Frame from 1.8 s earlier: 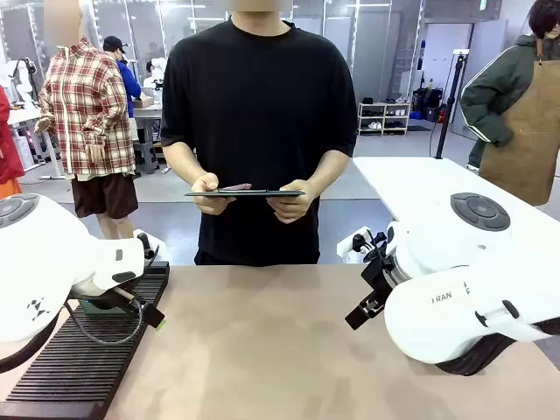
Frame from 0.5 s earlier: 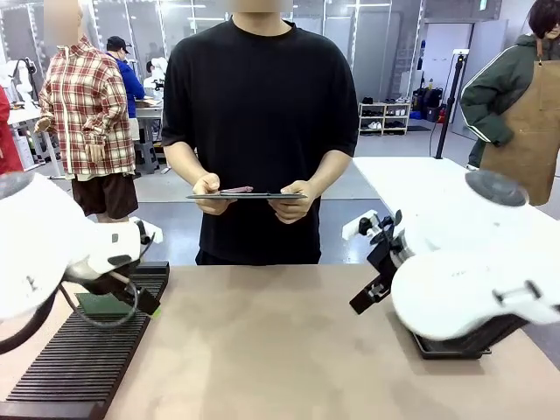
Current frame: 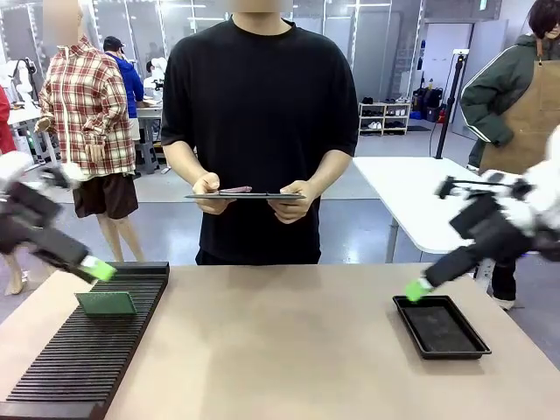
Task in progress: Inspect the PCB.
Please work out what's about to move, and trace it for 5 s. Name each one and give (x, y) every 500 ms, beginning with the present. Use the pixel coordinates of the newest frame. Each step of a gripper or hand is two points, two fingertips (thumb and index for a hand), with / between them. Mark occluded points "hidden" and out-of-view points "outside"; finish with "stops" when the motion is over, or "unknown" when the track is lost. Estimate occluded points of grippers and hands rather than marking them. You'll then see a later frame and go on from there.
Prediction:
clipboard with paper: (246, 196) (249, 196) (250, 196) (251, 195) (258, 191) (261, 189) (258, 188) (253, 192) (254, 195) (254, 199) (253, 200)
dark pink pen: (235, 190) (238, 191) (239, 190) (240, 189) (247, 186) (250, 183) (248, 181) (242, 186) (243, 189) (243, 193) (241, 195)
hand on the left: (214, 188)/(235, 200) (218, 188)/(238, 200) (218, 188)/(239, 200) (220, 187)/(240, 199) (227, 184)/(245, 197) (230, 183)/(247, 195) (227, 181)/(244, 194) (221, 185)/(241, 197) (221, 187)/(241, 200) (221, 190)/(241, 203) (219, 191)/(239, 204)
hand on the right: (281, 191)/(268, 201) (283, 191)/(270, 202) (284, 191)/(271, 202) (286, 190)/(272, 201) (291, 187)/(277, 198) (293, 186)/(279, 197) (291, 186)/(276, 196) (287, 188)/(272, 199) (287, 191)/(273, 201) stops
robot's left gripper: (110, 277)/(99, 278) outside outside outside outside outside (38, 271)/(51, 230) (31, 271)/(48, 229) (36, 280)/(53, 239) (63, 301)/(78, 267) (77, 308)/(92, 275)
robot's right gripper: (427, 289)/(410, 297) (524, 318)/(531, 299) outside stops

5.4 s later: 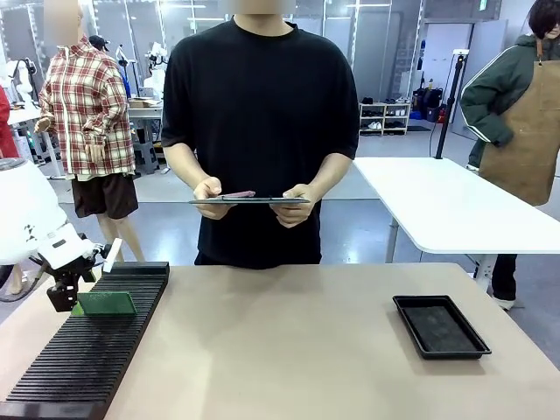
green circuit board: (106, 304) (106, 304) (106, 302) (106, 299) (107, 281) (116, 275) (117, 272) (126, 266) (142, 262) (155, 254) (157, 251)
clipboard with paper: (250, 200) (252, 201) (255, 202) (257, 199) (258, 197) (260, 193) (259, 192) (262, 197) (265, 196) (263, 199) (263, 205)
dark pink pen: (237, 195) (240, 195) (241, 196) (244, 194) (246, 191) (248, 188) (248, 186) (248, 192) (251, 191) (249, 194) (248, 200)
hand on the left: (217, 192)/(236, 205) (220, 192)/(238, 206) (220, 192)/(240, 206) (223, 191)/(242, 203) (225, 189)/(243, 202) (225, 187)/(244, 200) (223, 183)/(243, 196) (227, 185)/(240, 201) (225, 188)/(242, 201) (226, 191)/(243, 204) (227, 193)/(239, 210)
hand on the right: (283, 194)/(270, 206) (286, 195)/(271, 207) (287, 196)/(272, 207) (289, 194)/(274, 204) (290, 192)/(275, 202) (293, 189)/(277, 199) (295, 189)/(279, 200) (297, 192)/(285, 206) (295, 191)/(281, 202) (296, 194)/(283, 204) (294, 199)/(283, 212)
robot's left gripper: (79, 314)/(93, 283) (89, 311)/(94, 299) (92, 309)/(95, 303) (92, 306)/(92, 305) (89, 291)/(89, 290) (109, 290)/(109, 290) (109, 289)/(109, 288) (117, 287)/(117, 287) (141, 277)/(141, 278) (159, 263)/(159, 264) (160, 259)/(161, 260)

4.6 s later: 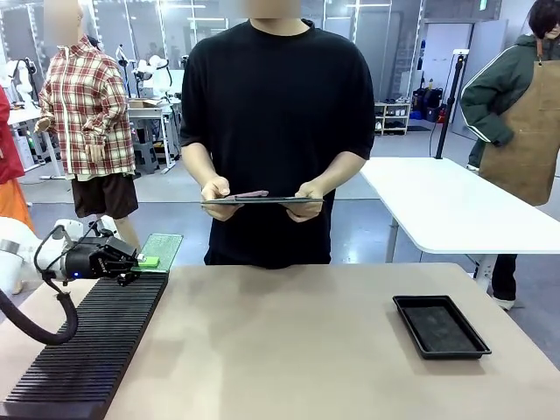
green circuit board: (157, 253) (157, 250) (157, 250) (157, 250) (157, 250) (157, 250) (157, 250) (157, 250) (164, 244) (179, 229) (193, 203)
clipboard with paper: (263, 200) (263, 206) (275, 202) (284, 199) (283, 199) (282, 199) (279, 201) (272, 205) (269, 208) (272, 209) (276, 209)
dark pink pen: (248, 195) (248, 201) (261, 197) (270, 194) (268, 195) (267, 195) (263, 198) (254, 204) (252, 206) (256, 208) (260, 208)
hand on the left: (226, 192)/(243, 205) (227, 193)/(238, 211) (211, 199)/(226, 212) (195, 205)/(214, 215) (184, 217)/(199, 227) (172, 229)/(185, 239) (165, 236)/(176, 246) (165, 236)/(177, 246) (171, 229)/(177, 239) (187, 213)/(178, 222) (196, 189)/(187, 201)
hand on the right: (296, 195)/(283, 205) (294, 199)/(283, 213) (305, 197)/(293, 208) (313, 194)/(299, 204) (308, 192)/(294, 205) (302, 190)/(289, 206) (298, 190)/(285, 209) (296, 194)/(286, 214) (301, 198)/(292, 217) (307, 199)/(299, 219) (310, 200)/(303, 220)
robot's left gripper: (160, 263)/(161, 264) (160, 260)/(161, 261) (160, 260)/(161, 261) (160, 260)/(161, 261) (160, 260)/(161, 261) (160, 260)/(161, 261) (160, 260)/(161, 261) (160, 260)/(161, 261) (153, 249)/(160, 271) stops

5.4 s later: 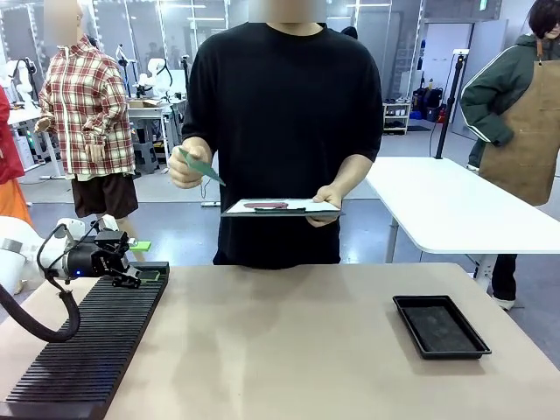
green circuit board: (201, 167) (245, 162) (278, 158) (273, 159) (278, 157) (281, 156) (279, 157) (279, 161) (287, 164) (321, 150) (349, 153)
clipboard with paper: (283, 207) (279, 203) (276, 198) (277, 197) (283, 198) (286, 199) (282, 199) (282, 201) (291, 204) (315, 206) (325, 211)
dark pink pen: (266, 205) (263, 199) (260, 194) (261, 193) (268, 195) (270, 196) (266, 197) (266, 198) (276, 201) (299, 204) (308, 209)
hand on the left: (198, 157)/(201, 172) (231, 157)/(238, 168) (256, 156)/(266, 163) (252, 154)/(262, 162) (256, 146)/(265, 152) (258, 145)/(267, 151) (256, 153)/(265, 161) (257, 162)/(264, 165) (267, 170)/(267, 166) (300, 167)/(303, 163) (331, 163)/(339, 168)
hand on the right: (315, 199)/(307, 218) (313, 196)/(304, 212) (311, 192)/(302, 207) (312, 190)/(303, 205) (316, 191)/(306, 207) (317, 192)/(307, 209) (314, 192)/(305, 210) (313, 193)/(305, 211) (320, 194)/(311, 214) (338, 198)/(326, 216) (347, 202)/(335, 220)
robot's left gripper: (152, 248)/(160, 274) (152, 248)/(160, 274) (96, 223)/(108, 256) outside outside outside outside outside stops

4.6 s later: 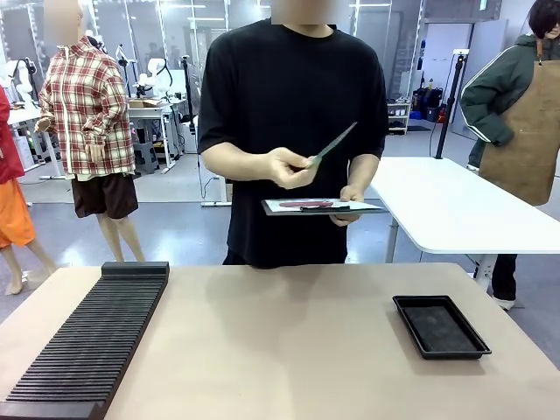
green circuit board: (333, 144) (353, 156) (335, 203) (326, 212) (329, 210) (334, 207) (344, 202) (348, 202) (349, 202) (348, 203) (346, 206)
clipboard with paper: (321, 207) (325, 212) (316, 218) (310, 220) (313, 220) (319, 219) (325, 217) stops
dark pink pen: (305, 204) (309, 210) (299, 217) (293, 218) (297, 217) (302, 217) (308, 215) stops
hand on the left: (312, 164)/(318, 160) (336, 163)/(345, 170) (324, 199)/(315, 212) (317, 208)/(318, 218) (322, 207)/(329, 215) (327, 205)/(337, 212) (333, 199)/(343, 207) (340, 199)/(345, 208) (341, 199)/(345, 208) (338, 200)/(342, 209) (334, 205)/(334, 215)
hand on the right: (344, 199)/(331, 216) (348, 203)/(336, 221) (341, 206)/(331, 226) (339, 207)/(330, 227) (343, 208)/(333, 228) (347, 209)/(336, 229) (352, 207)/(339, 227) (354, 208)/(341, 227) (354, 208)/(341, 227) stops
robot's right gripper: outside outside outside outside outside (540, 260)/(549, 200) (459, 238)/(459, 178) (394, 232)/(392, 175) (353, 230)/(349, 175) (332, 207)/(331, 200) (332, 208)/(331, 200)

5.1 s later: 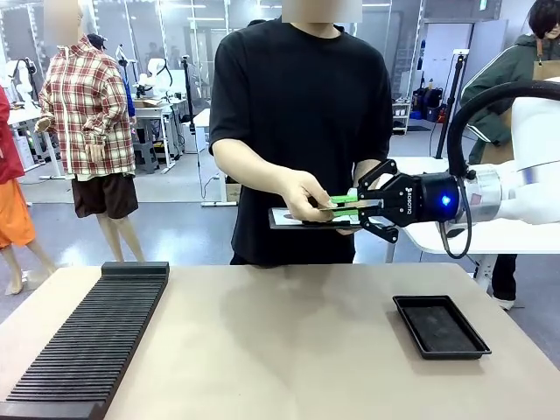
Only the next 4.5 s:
green circuit board: (346, 207) (347, 207) (349, 214) (349, 214) (348, 214) (347, 213) (348, 213) (352, 210) (397, 225) (437, 253)
clipboard with paper: (326, 218) (326, 217) (327, 220) (327, 221) (323, 223) (311, 225) (302, 223) (303, 217) (297, 212) (280, 204)
dark pink pen: (309, 216) (307, 214) (310, 219) (309, 219) (307, 222) (297, 225) (289, 224) (289, 217) (282, 210) (270, 197)
hand on the left: (333, 207)/(333, 216) (337, 200)/(331, 214) (339, 207)/(329, 220) (339, 206)/(329, 220) (333, 191)/(330, 223) (318, 179)/(334, 227) (303, 187)/(324, 224) (294, 200)/(295, 214) (289, 204)/(281, 211) (280, 198)/(269, 201)
hand on the right: (351, 207)/(337, 229) (349, 204)/(335, 228) (348, 205)/(337, 229) (348, 205)/(337, 230) (344, 205)/(334, 229) (333, 205)/(324, 228) (326, 204)/(318, 227) (329, 201)/(321, 225) (331, 201)/(325, 220) (317, 195)/(311, 207)
robot's right gripper: (332, 210)/(331, 201) (331, 212)/(331, 210) (333, 219)/(333, 217) (333, 218)/(333, 217) (333, 218)/(333, 216) (333, 218)/(333, 216) (333, 218)/(333, 216) (335, 216)/(334, 215) (380, 239)/(380, 237) (436, 274)/(435, 273)

